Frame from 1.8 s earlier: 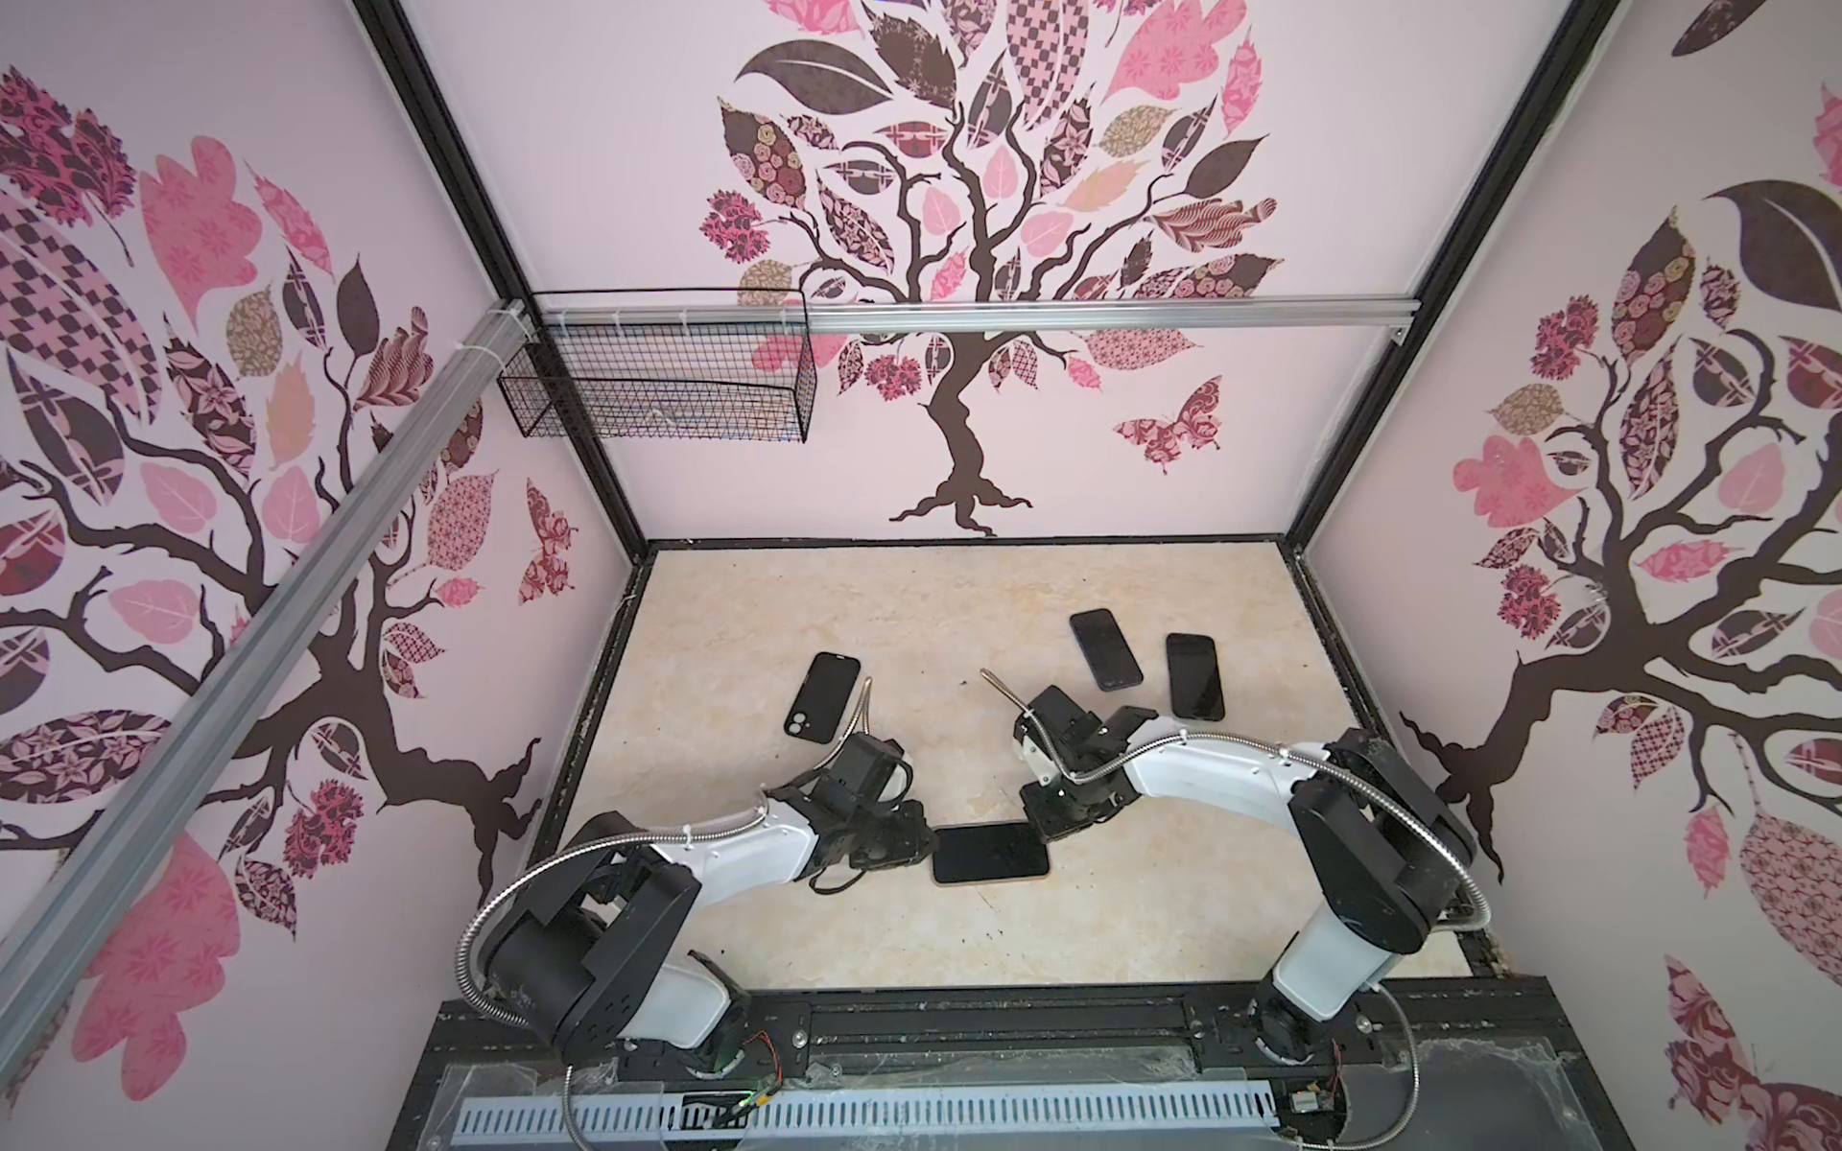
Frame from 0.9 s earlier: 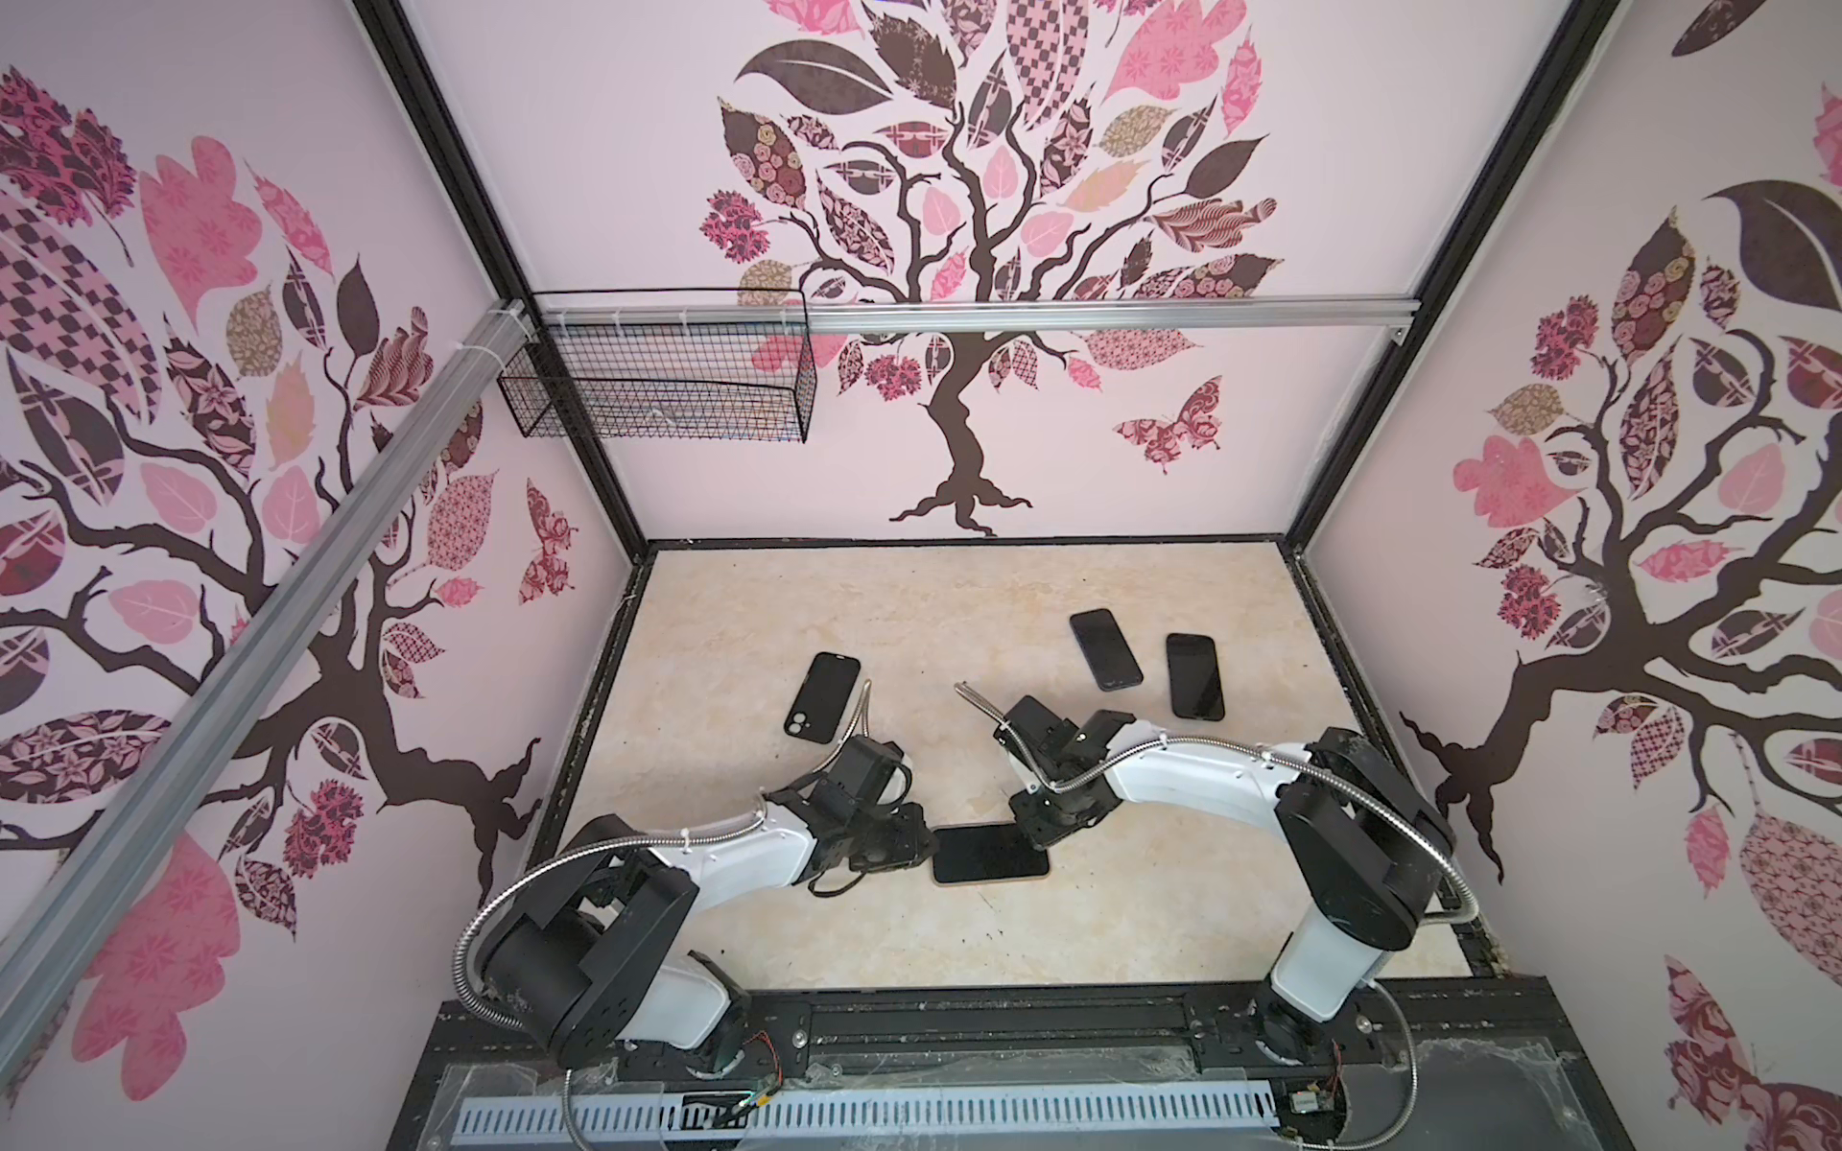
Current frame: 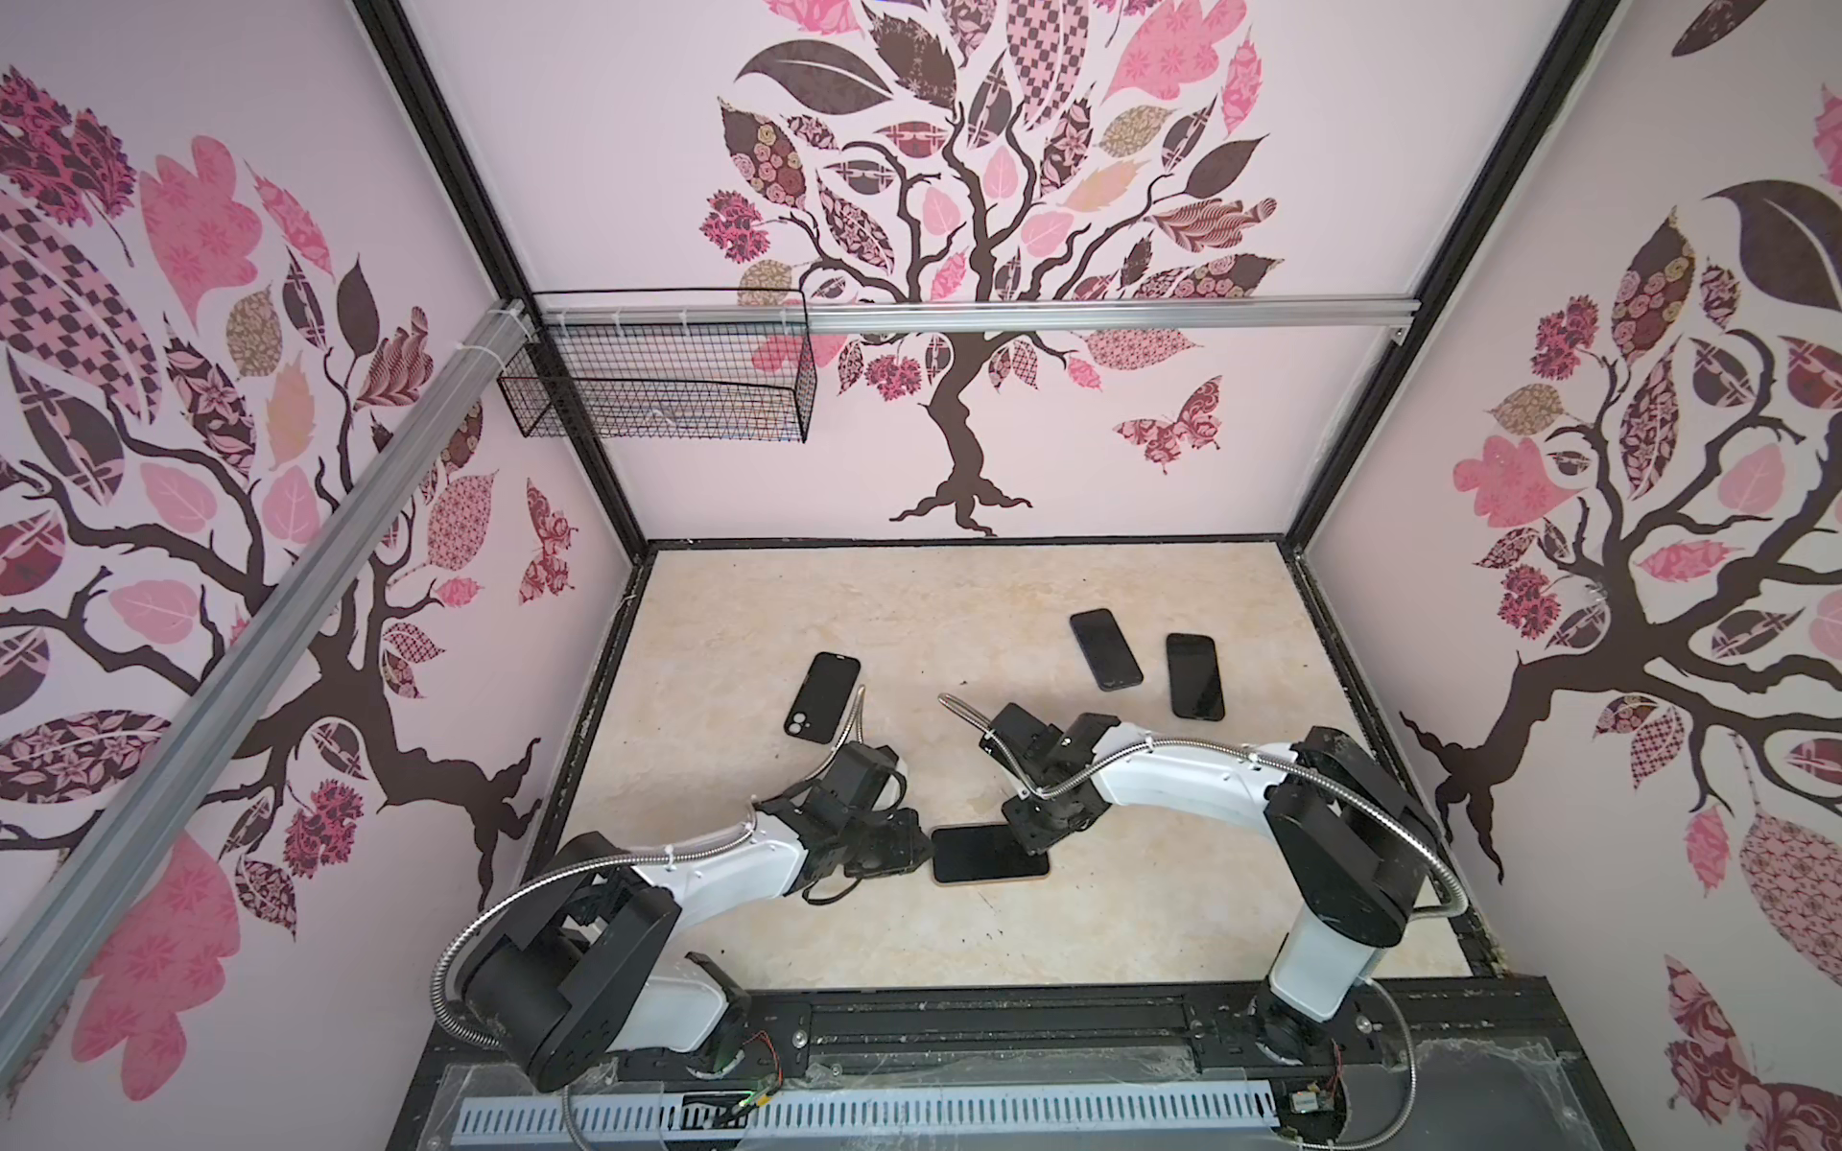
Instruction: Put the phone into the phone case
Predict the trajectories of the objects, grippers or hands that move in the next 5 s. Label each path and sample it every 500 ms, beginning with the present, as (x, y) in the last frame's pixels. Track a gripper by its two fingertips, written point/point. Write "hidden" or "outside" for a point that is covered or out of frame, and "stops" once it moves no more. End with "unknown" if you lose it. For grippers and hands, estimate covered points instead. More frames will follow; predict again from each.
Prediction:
left gripper: (930, 843)/(924, 855) (925, 843)/(919, 855) (918, 840)/(913, 855) (886, 832)/(880, 855) (857, 834)/(854, 863) stops
right gripper: (1025, 843)/(1036, 852) (1027, 846)/(1039, 855) (1025, 846)/(1039, 857) (1006, 843)/(1031, 866) (1002, 840)/(1022, 874) (1004, 829)/(1014, 875) (1004, 826)/(1010, 877) (1007, 831)/(1010, 886) stops

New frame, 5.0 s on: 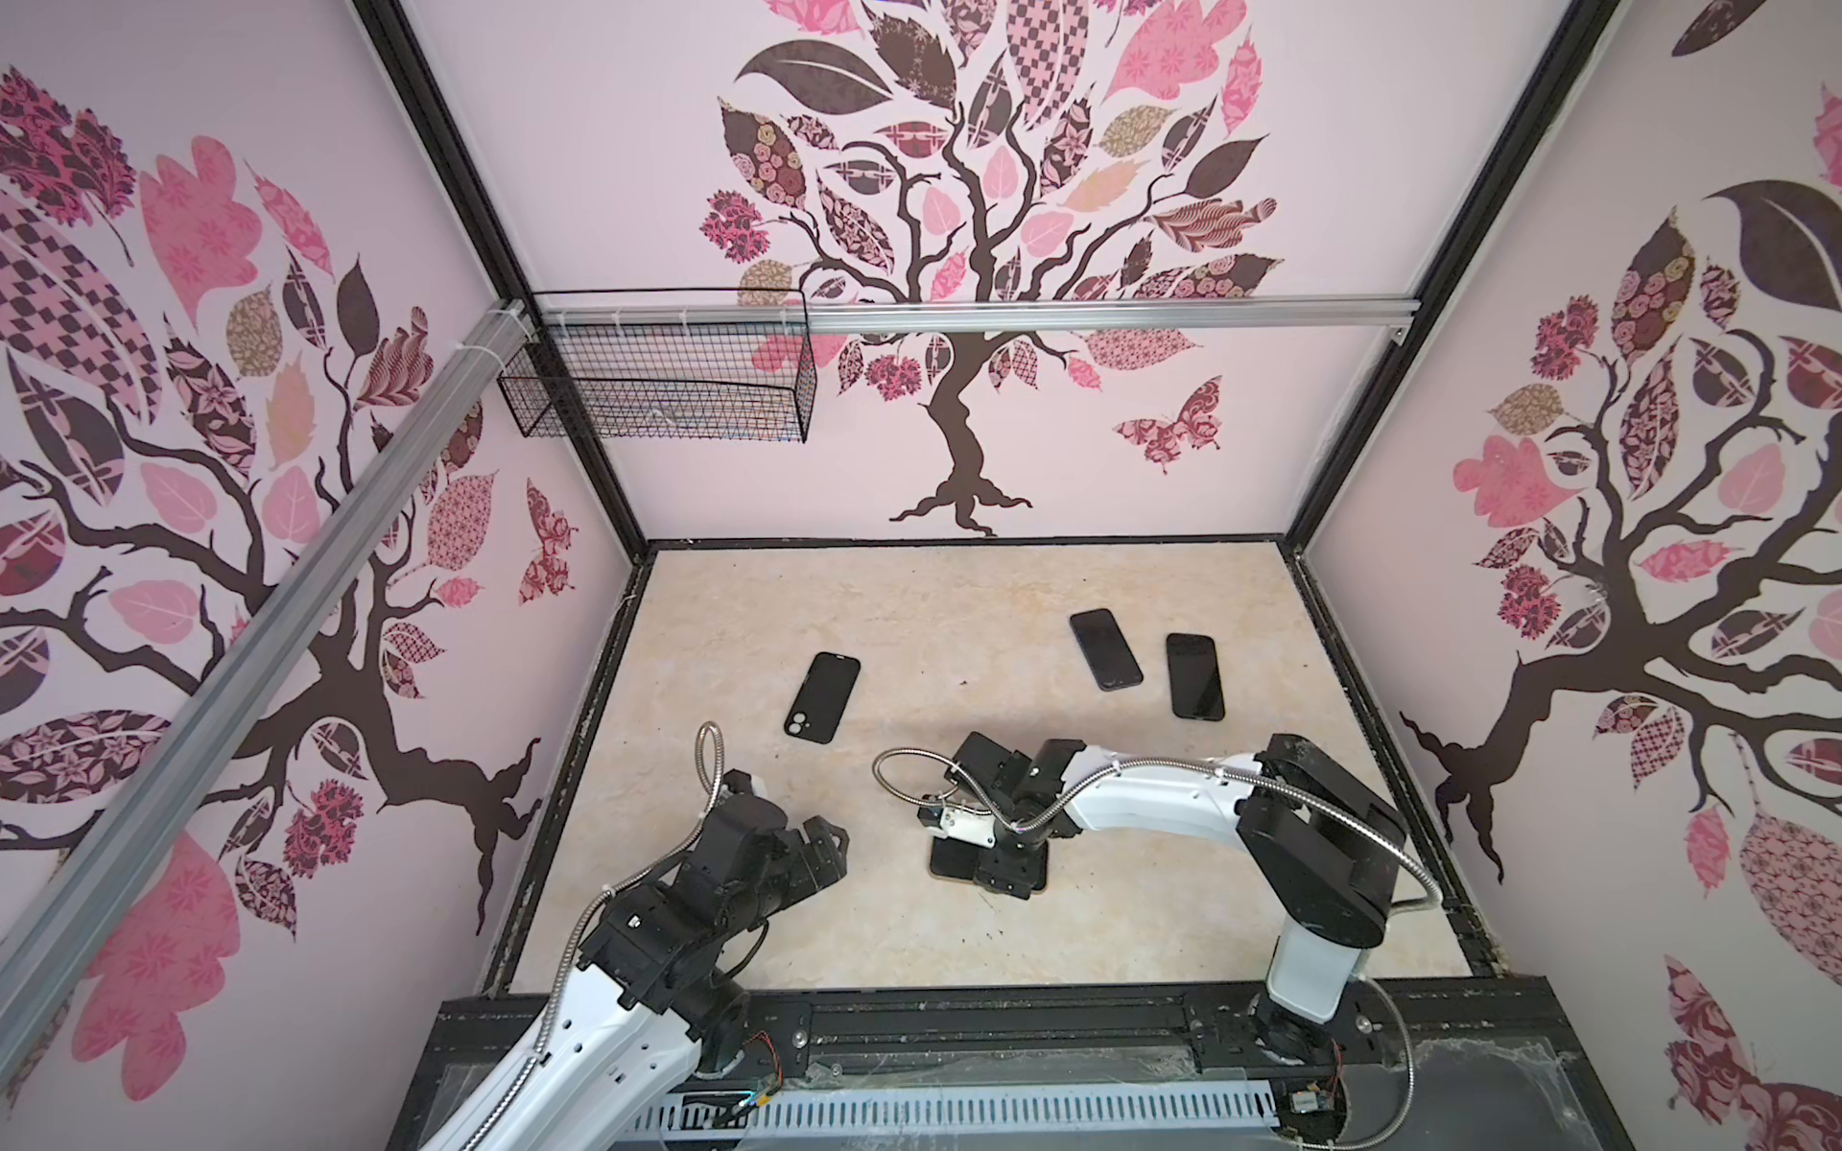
black phone in case: (987, 857) (1017, 802) (1118, 707) (1226, 678) (1255, 679) stops
left gripper: (846, 832)/(843, 869) (844, 831)/(843, 866) (848, 829)/(846, 868) (851, 822)/(850, 867) (853, 815)/(854, 861) (854, 809)/(856, 855) (856, 798)/(860, 844) (838, 766)/(849, 812) (814, 726)/(831, 764) (812, 717)/(831, 750) (802, 717)/(822, 740)
right gripper: (1010, 834)/(1001, 889) (1035, 792)/(1013, 830) (1102, 714)/(1136, 720) (1198, 681)/(1246, 686) (1226, 678)/(1276, 687) (1226, 681)/(1277, 689) (1223, 677)/(1279, 689) (1219, 645)/(1247, 669) (1156, 648)/(1160, 682) (1101, 728)/(1119, 760) (1094, 763)/(1123, 798)

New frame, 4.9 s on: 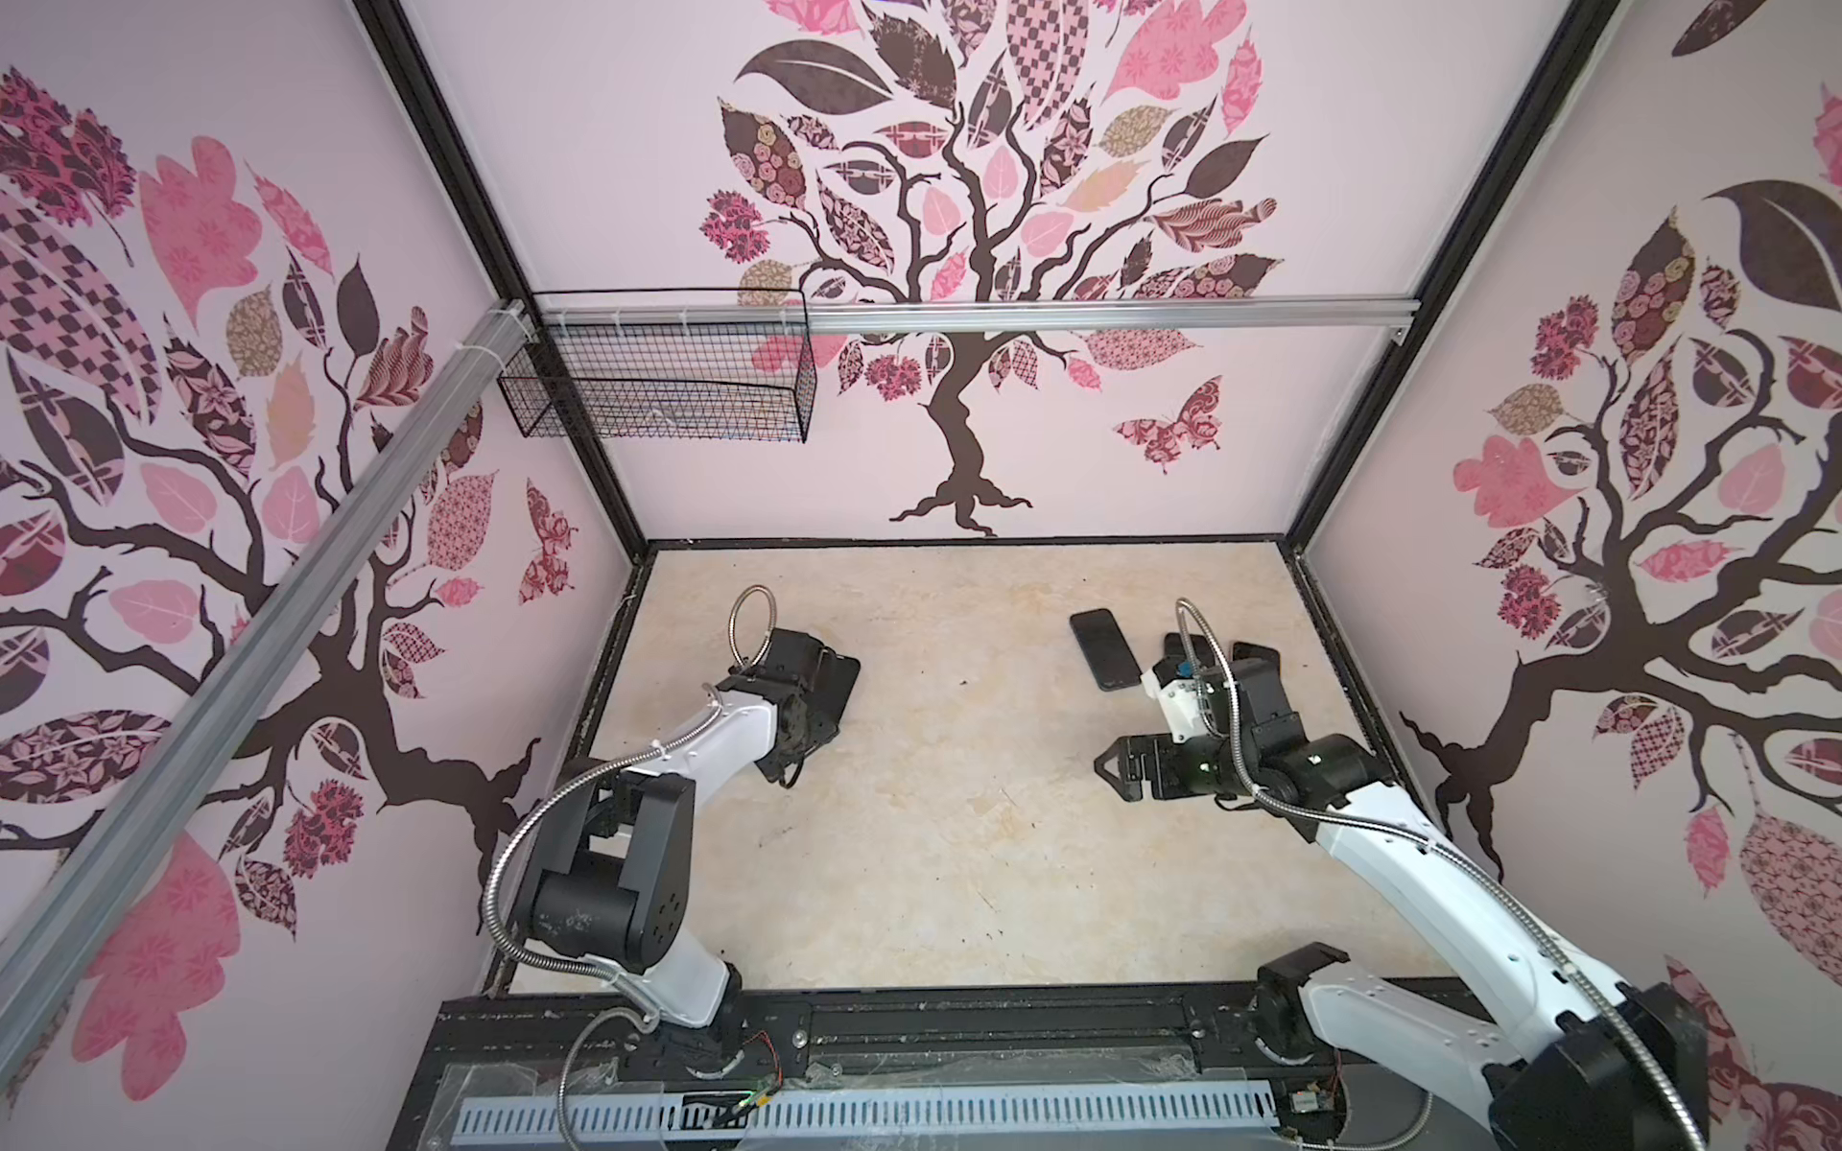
black case with camera cutout: (823, 696) (823, 696) (833, 703) (855, 716) (892, 740) (921, 792) (941, 849) (939, 867) (946, 869) (962, 869) (989, 872)
left gripper: (803, 716)/(823, 740) (797, 722)/(817, 742) (801, 724)/(817, 740) (820, 731)/(829, 745) (851, 744)/(855, 758) (876, 786)/(877, 800) (901, 839)/(899, 855) (902, 858)/(899, 875) (908, 860)/(905, 878) (924, 860)/(922, 878) (952, 863)/(949, 883)

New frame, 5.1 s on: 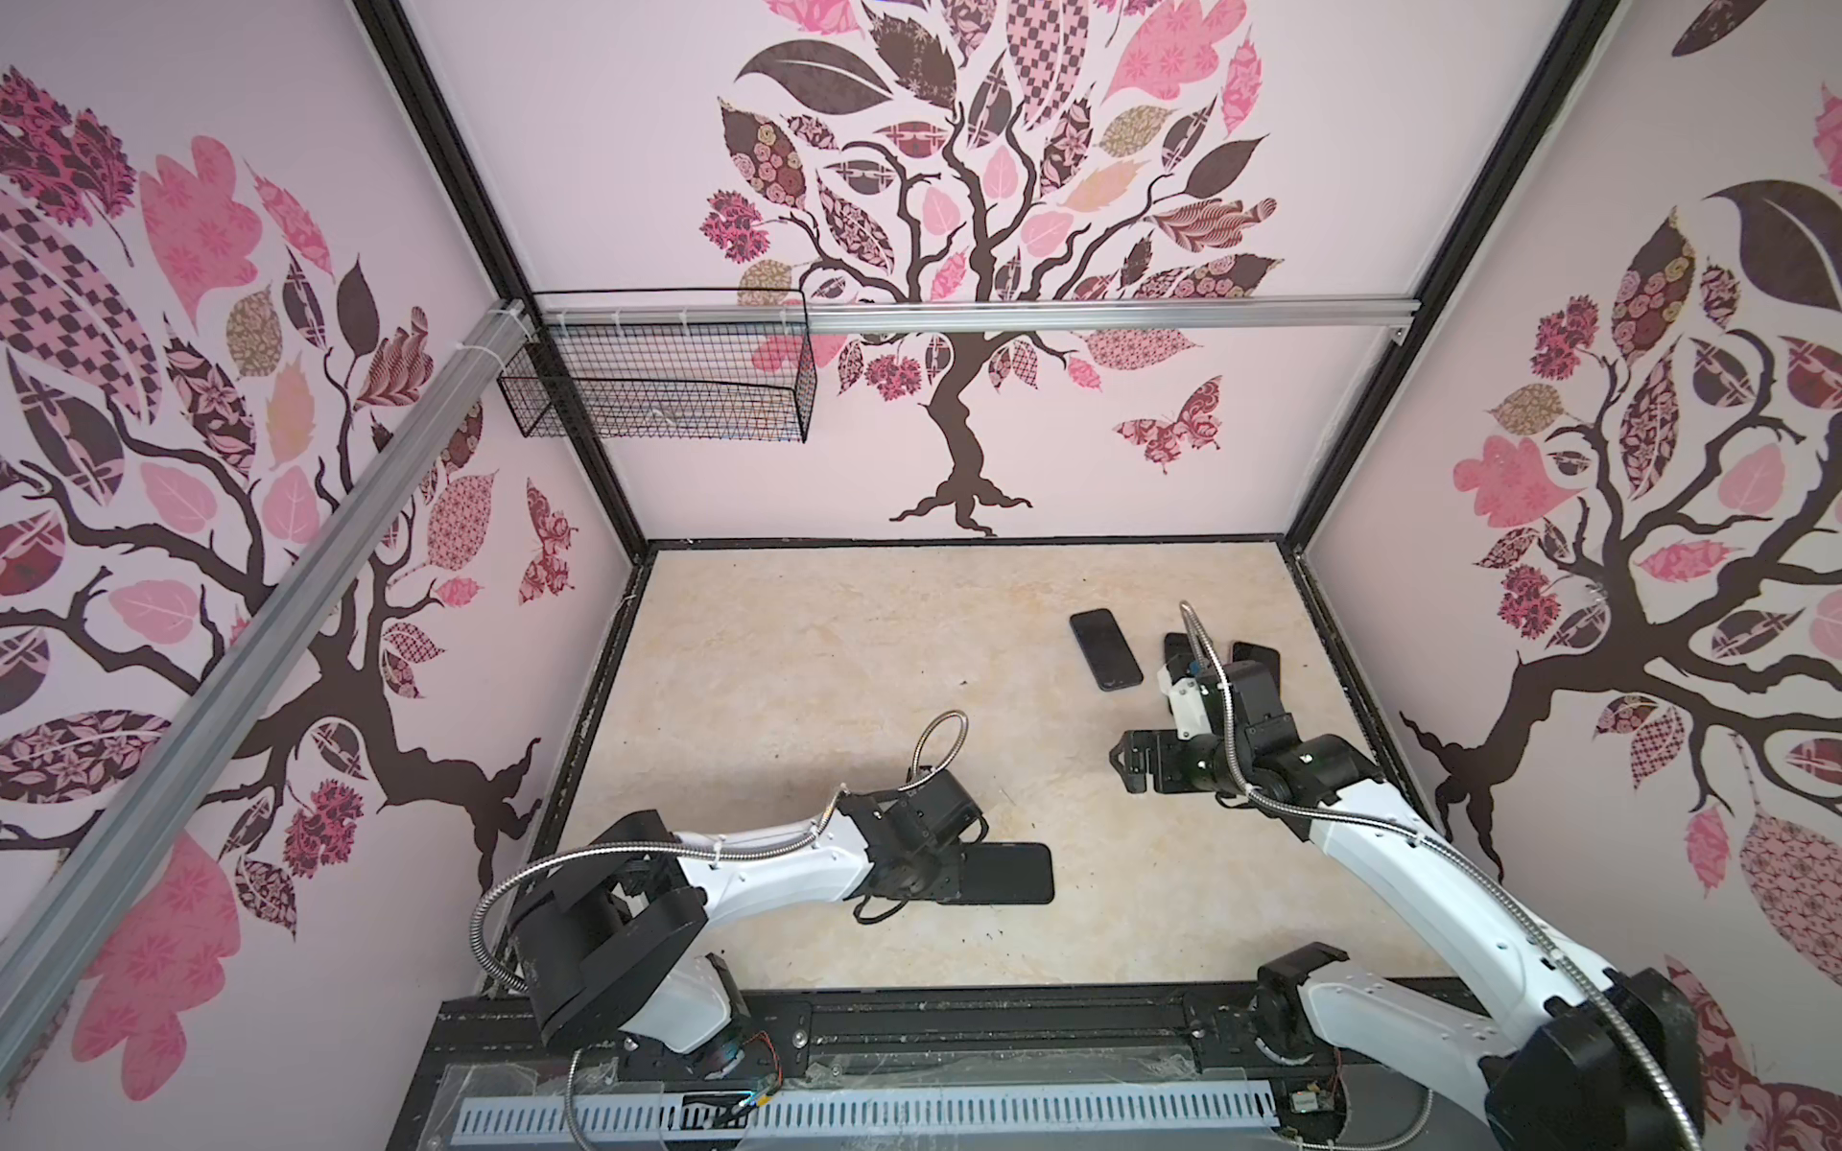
black smartphone: (1105, 647) (1105, 647) (1105, 647) (1105, 647) (1105, 647) (1105, 647) (1105, 647) (1107, 665) (1103, 675) (1067, 708) (1055, 735)
left gripper: (956, 863)/(953, 883) (928, 842)/(927, 879) (889, 827)/(888, 878) (861, 823)/(858, 883) (856, 825)/(853, 886) (857, 826)/(855, 886) (860, 826)/(857, 884) (866, 822)/(861, 880) (885, 811)/(879, 864) (934, 800)/(928, 840) (964, 741)/(961, 764)
right gripper: (1108, 754)/(1131, 791) (1100, 723)/(1117, 756) (1097, 668)/(1111, 701) (1088, 650)/(1131, 659) (1083, 665)/(1133, 657) (1085, 665)/(1134, 653) (1087, 663)/(1132, 653) (1091, 679)/(1135, 669) (1092, 696)/(1129, 686) (1058, 733)/(1095, 739) (1050, 769)/(1085, 781)

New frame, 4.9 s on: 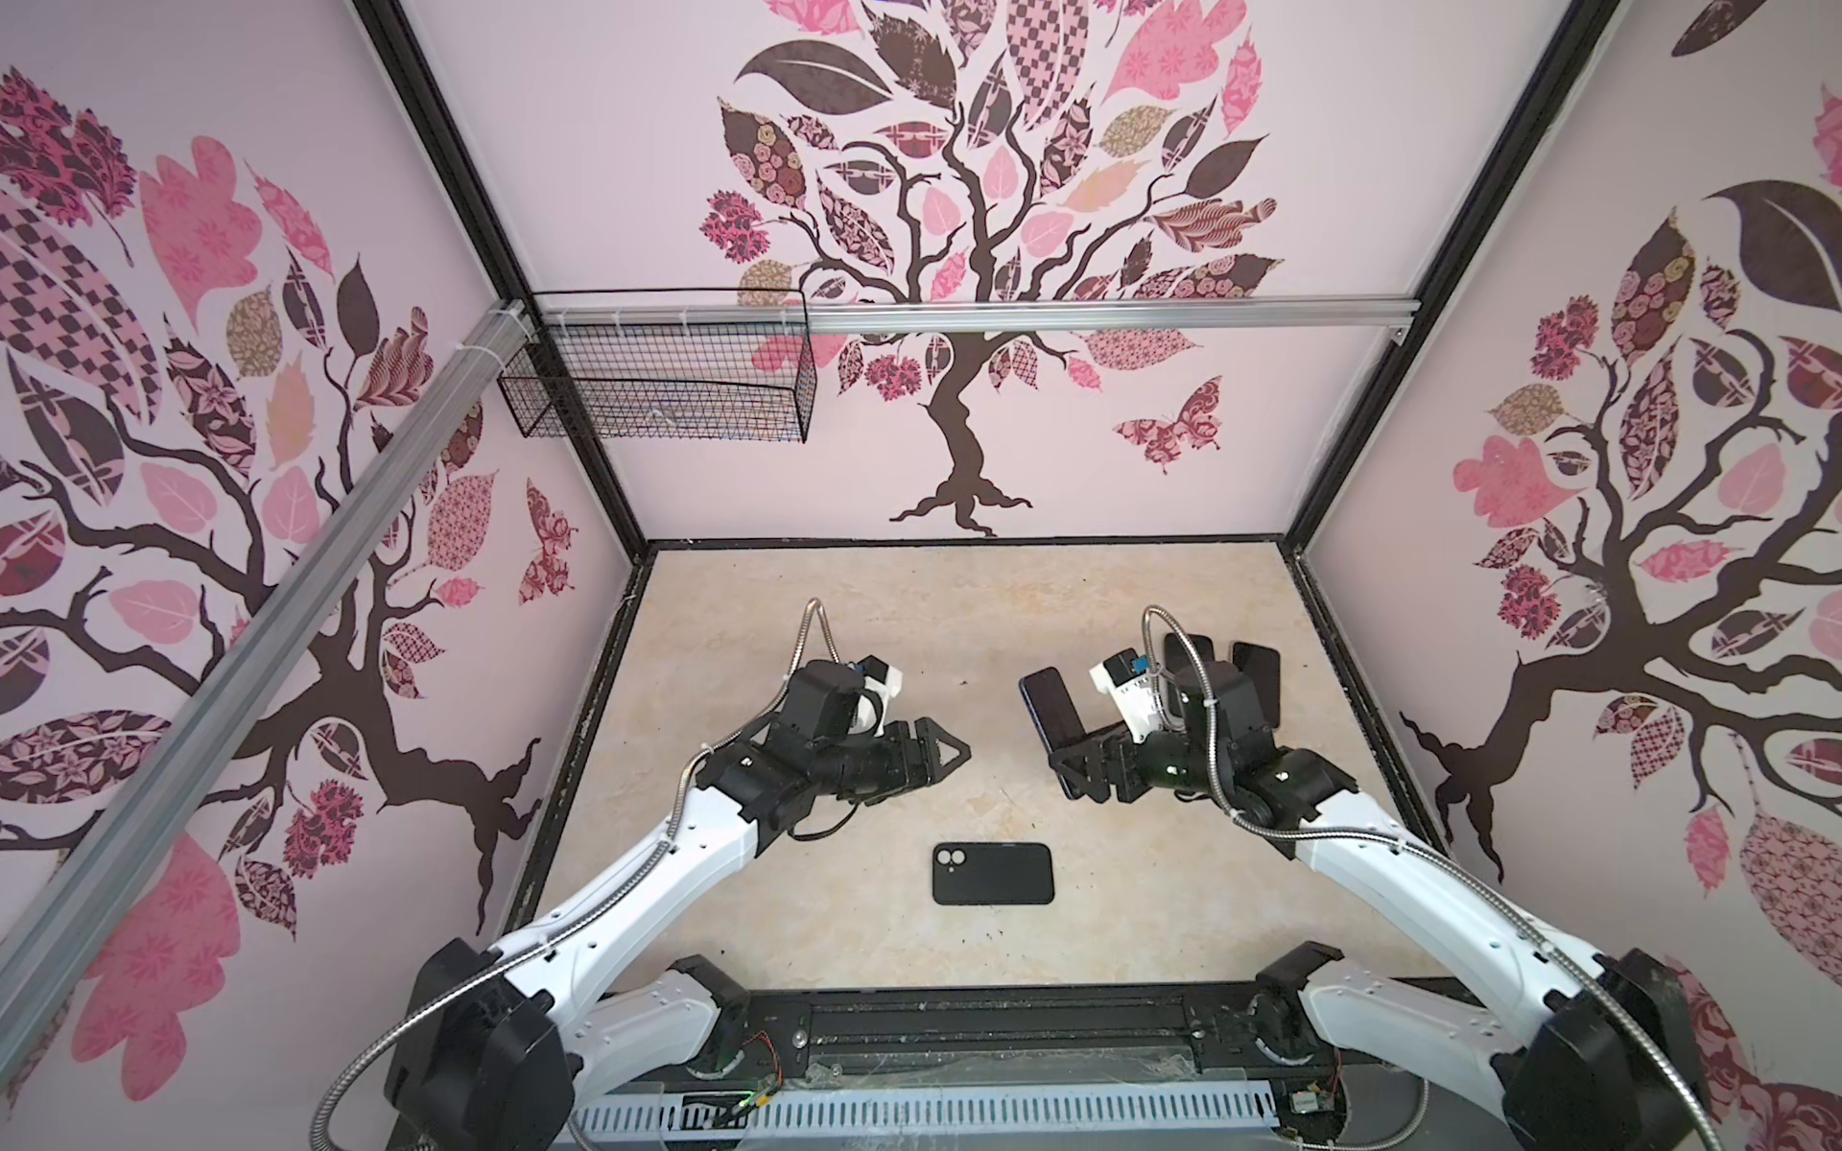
black smartphone: (1059, 731) (1028, 760) (1009, 773) (1006, 772) (984, 758) (946, 735) (926, 726) (933, 718) stops
left gripper: (961, 742)/(958, 765) (984, 730)/(979, 751) (983, 730)/(979, 747) (974, 735)/(971, 748) (951, 729)/(948, 740) (914, 716)/(911, 728) (892, 714)/(889, 725) stops
right gripper: (1053, 765)/(1088, 777) (1027, 794)/(1063, 808) (1011, 806)/(1050, 820) (1007, 806)/(1048, 822) (1008, 797)/(1043, 817) (1010, 783)/(1035, 808) (995, 753)/(1011, 771) (993, 736)/(1004, 753) stops

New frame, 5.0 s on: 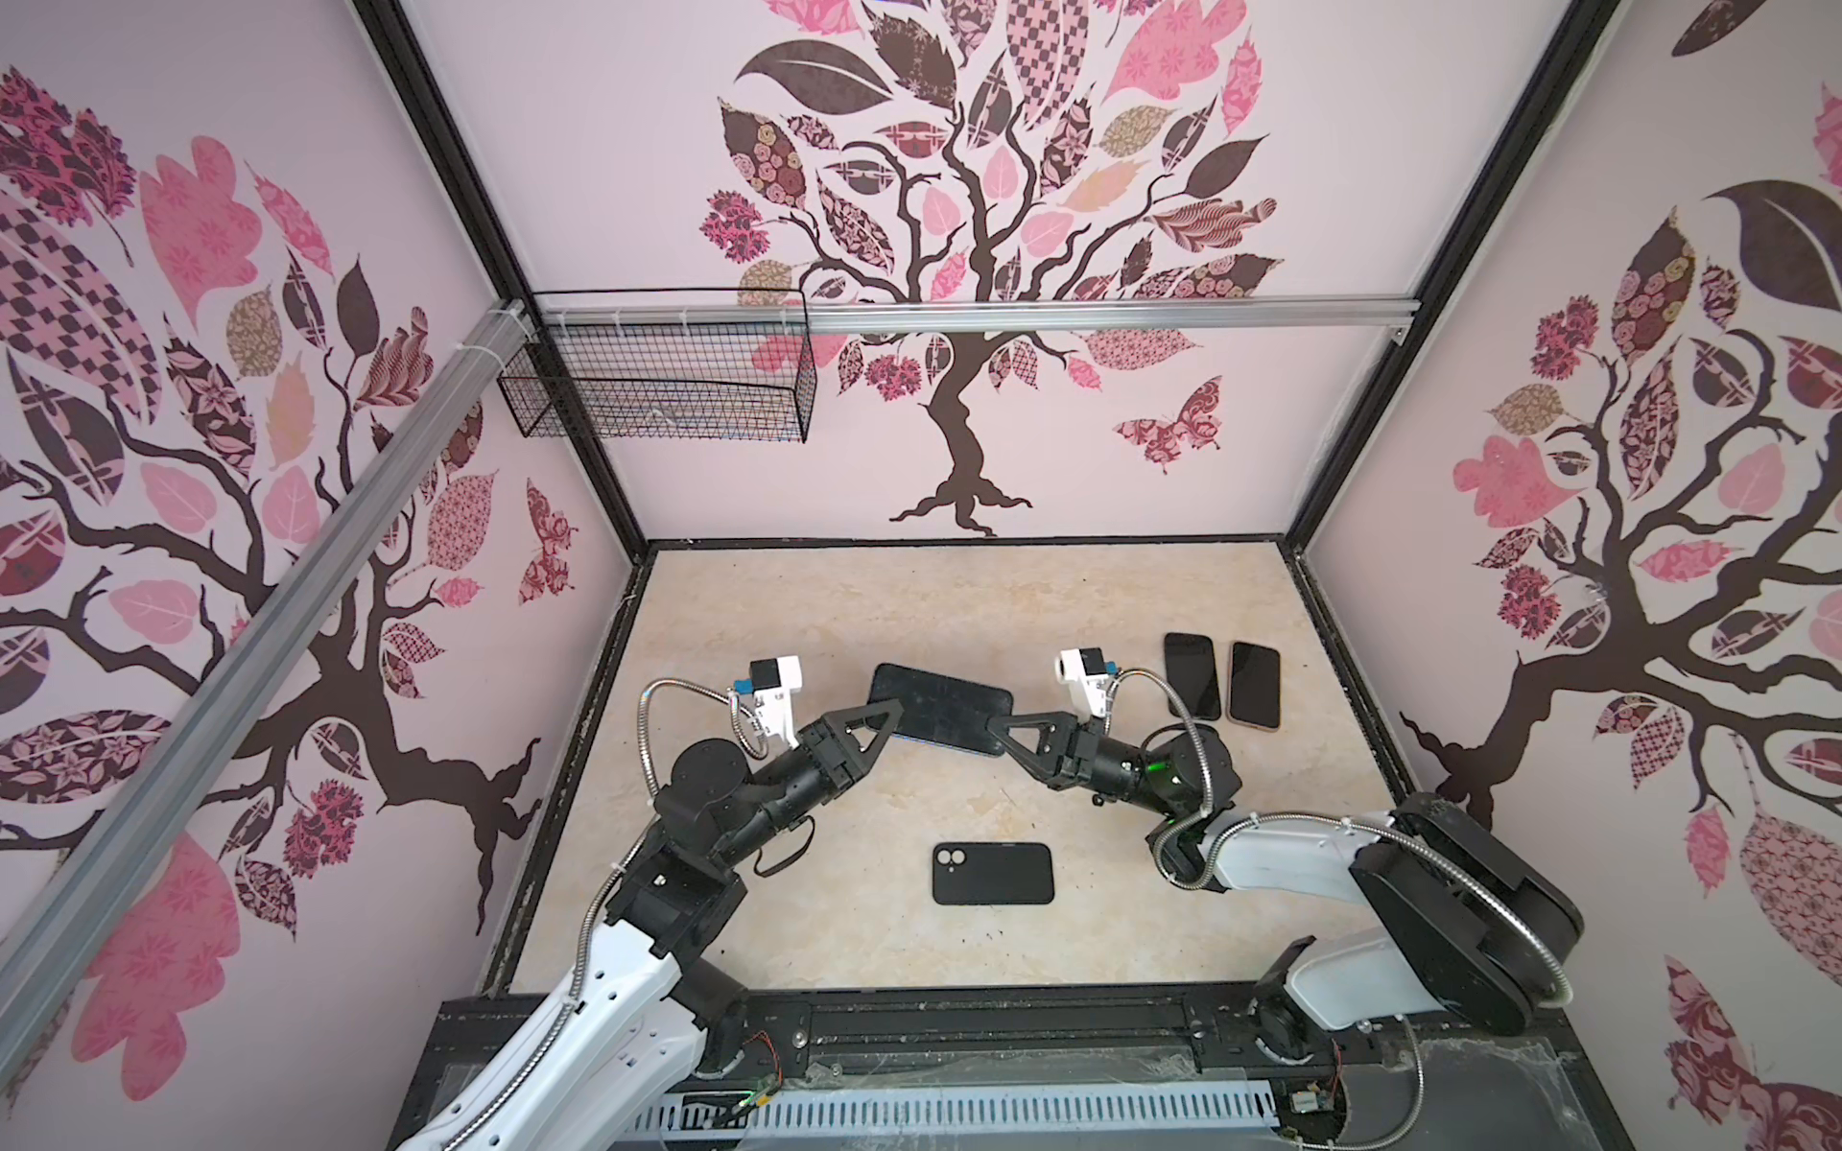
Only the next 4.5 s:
black smartphone: (938, 711) (970, 736) (1001, 760) (1024, 799) (1024, 853) (1015, 859) (1011, 857) (1009, 858) stops
left gripper: (901, 702)/(895, 719) (900, 737)/(894, 755) (899, 771)/(893, 791) (906, 813)/(899, 833) (922, 852)/(913, 871) (930, 864)/(922, 879) stops
right gripper: (996, 722)/(1004, 740) (1023, 740)/(1029, 757) (1050, 757)/(1054, 774) (1070, 789)/(1073, 805) (1072, 838)/(1076, 852) (1064, 842)/(1070, 856) (1060, 842)/(1066, 857) (1056, 842)/(1062, 856) stops

